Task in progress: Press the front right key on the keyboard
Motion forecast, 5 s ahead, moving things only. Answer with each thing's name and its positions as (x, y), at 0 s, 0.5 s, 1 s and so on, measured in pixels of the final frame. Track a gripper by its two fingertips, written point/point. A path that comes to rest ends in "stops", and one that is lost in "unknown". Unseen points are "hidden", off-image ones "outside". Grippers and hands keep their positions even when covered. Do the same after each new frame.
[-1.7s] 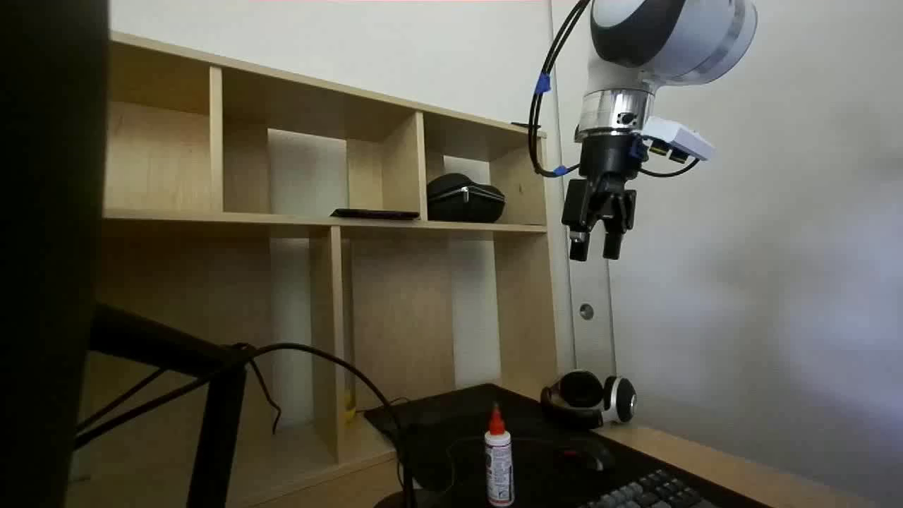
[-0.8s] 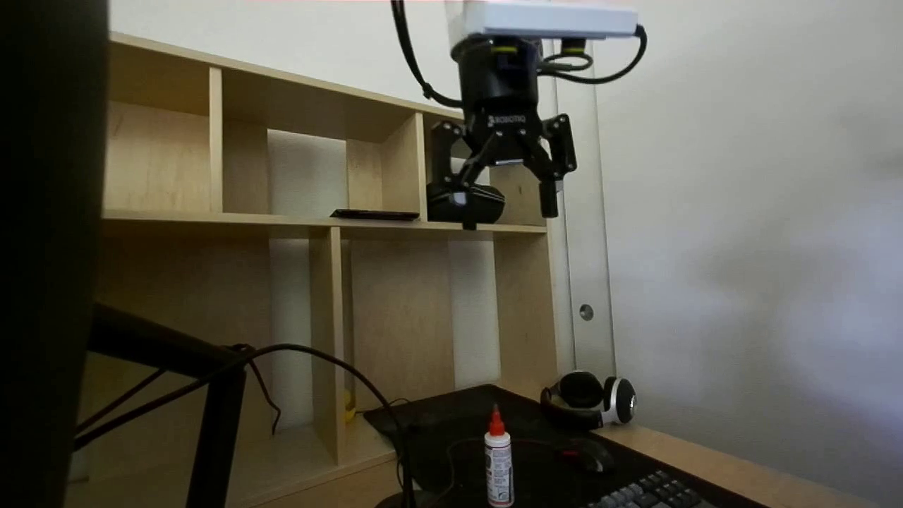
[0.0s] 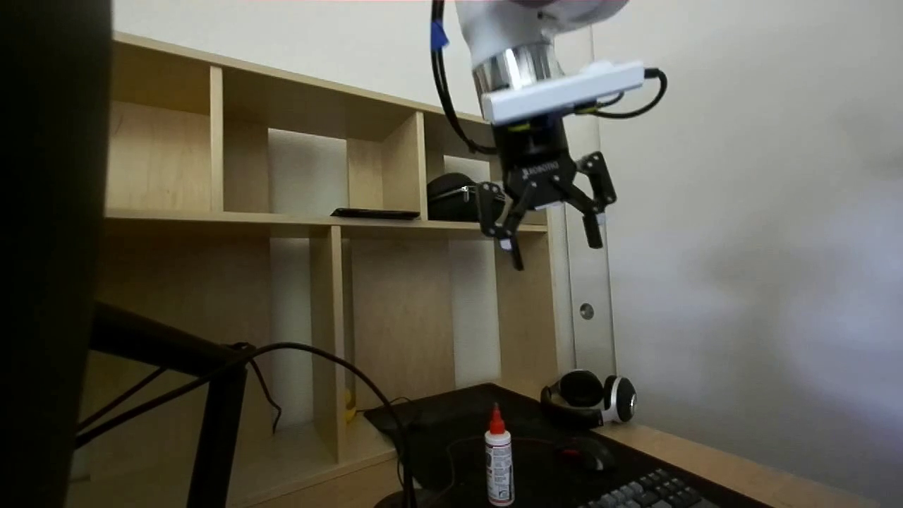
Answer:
gripper: (590, 248)/(521, 267) (695, 319)/(623, 337) (717, 333)/(644, 352) (816, 389)/(739, 405) (809, 389)/(732, 405) (816, 443)/(737, 457) (813, 447)/(734, 460) (814, 448)/(734, 459) (824, 450)/(742, 463) (836, 454)/(752, 468) (836, 454)/(753, 469)

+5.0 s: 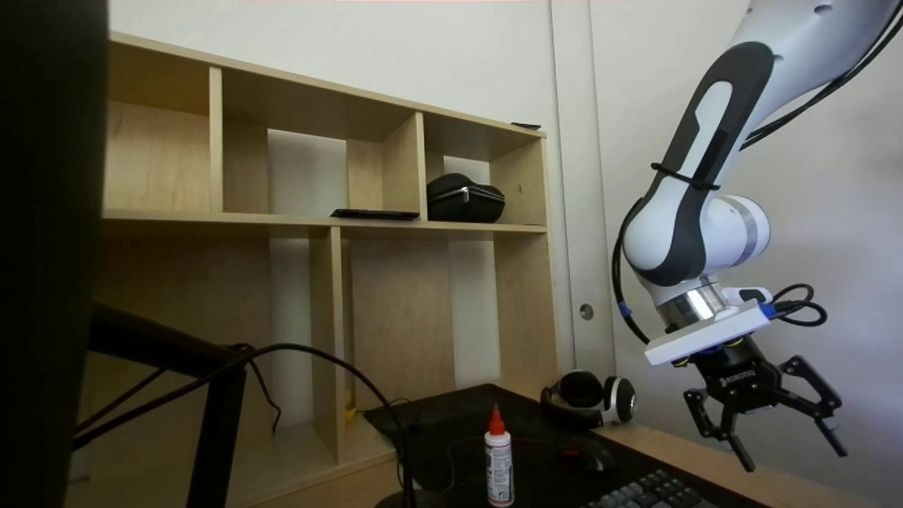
gripper: (836, 454)/(753, 469) (829, 490)/(745, 488) outside outside/(748, 505) outside outside outside outside outside outside outside/(725, 497)

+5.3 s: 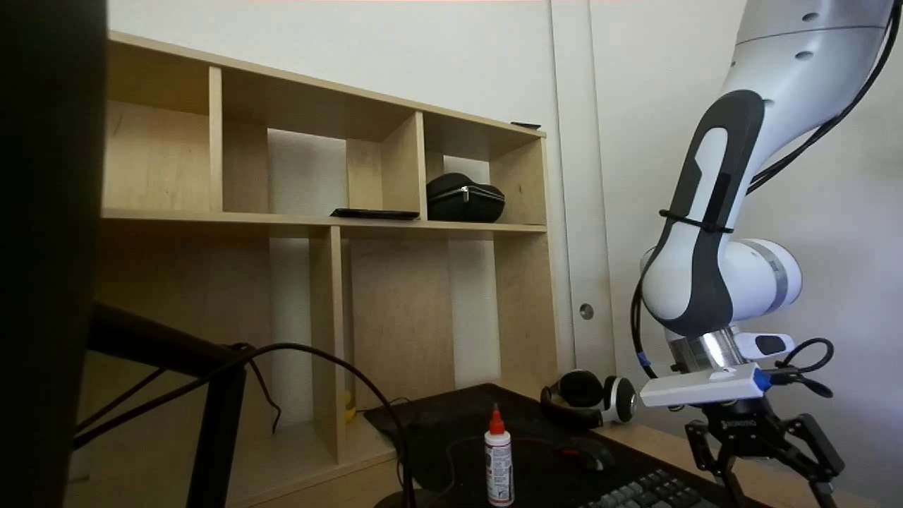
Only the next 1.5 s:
gripper: outside/(741, 506) outside outside/(727, 496) outside/(726, 496)

